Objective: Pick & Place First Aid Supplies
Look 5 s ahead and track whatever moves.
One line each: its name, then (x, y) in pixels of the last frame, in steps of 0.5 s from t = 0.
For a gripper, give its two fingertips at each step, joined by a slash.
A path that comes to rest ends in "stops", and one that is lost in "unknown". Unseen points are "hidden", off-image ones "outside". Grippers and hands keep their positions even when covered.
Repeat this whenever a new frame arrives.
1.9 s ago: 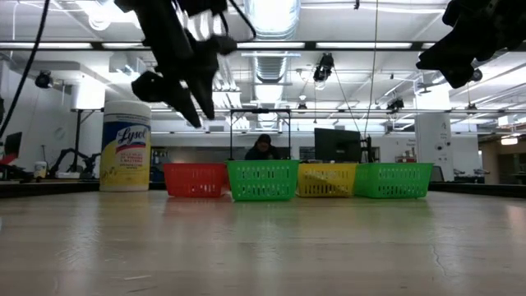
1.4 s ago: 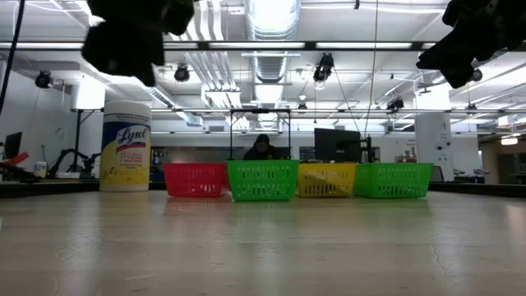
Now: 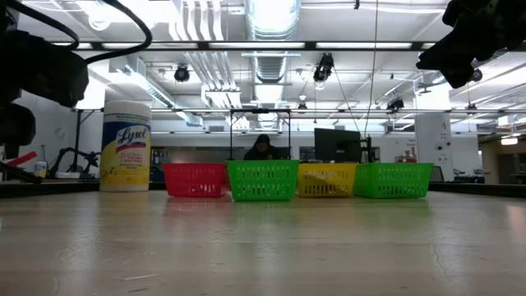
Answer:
pinkish bandage packet: hidden hidden hidden hidden (20, 177) (142, 89) (213, 81) (213, 110) (214, 146) hidden hidden
robot's left gripper: outside outside outside outside outside (165, 71)/(165, 71) (215, 72)/(215, 72) (210, 99)/(210, 99) (214, 133)/(214, 133) (207, 168)/(207, 168) (206, 169)/(207, 169)

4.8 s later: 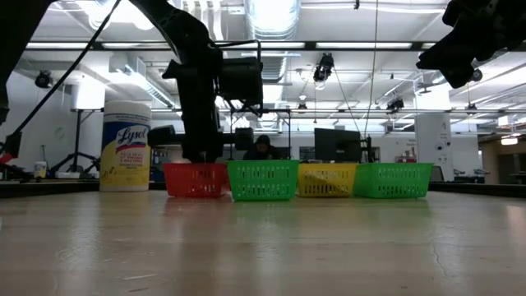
robot's left gripper: (207, 169)/(207, 169) (202, 168)/(211, 168) (212, 133)/(224, 130) (181, 89)/(196, 76) (28, 94)/(54, 84) outside outside outside outside outside outside

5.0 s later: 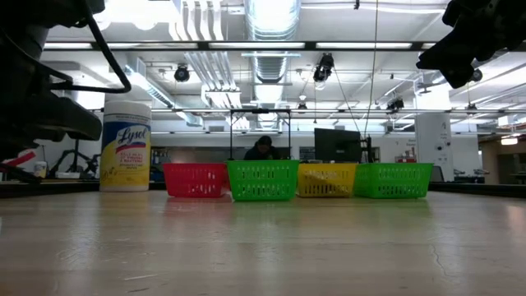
small white sachet: hidden hidden hidden (165, 104) (202, 85) (203, 117) (204, 149) hidden hidden hidden hidden
robot's left gripper: outside outside (93, 157)/(93, 157) (173, 74)/(173, 74) (202, 68)/(202, 68) (203, 87)/(203, 87) (205, 130)/(205, 130) (204, 163)/(204, 163) (205, 167)/(205, 167) (200, 165)/(213, 164) (210, 123)/(225, 112)

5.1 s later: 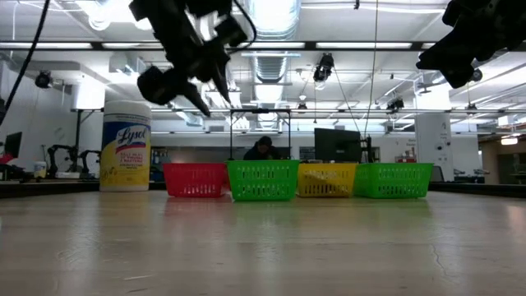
robot's left gripper: (208, 111)/(224, 100) (157, 74)/(178, 52) (79, 100)/(86, 75) (8, 137)/outside outside outside outside outside outside outside outside

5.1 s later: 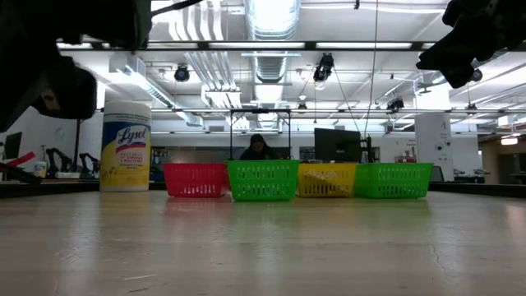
long white bandage packet: hidden hidden hidden hidden hidden hidden hidden (195, 48) (212, 63) (220, 97) (218, 123)
robot's left gripper: outside outside outside outside outside outside (56, 61)/(56, 61) (198, 14)/(198, 14) (204, 35)/(204, 35) (214, 82)/(214, 82) (211, 113)/(211, 113)

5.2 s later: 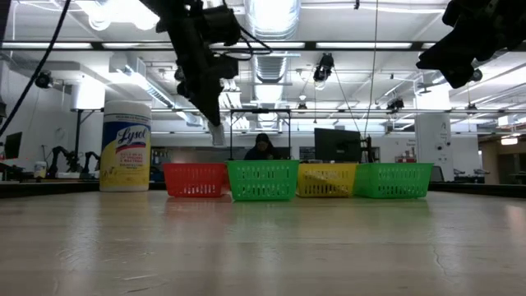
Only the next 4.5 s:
robot's left gripper: (214, 119)/(214, 119) (207, 146)/(207, 146) (207, 161)/(207, 161) (211, 166)/(211, 166) (209, 166)/(213, 165) (164, 130)/(172, 124) (108, 104)/(114, 95) (73, 126)/(92, 120) outside outside

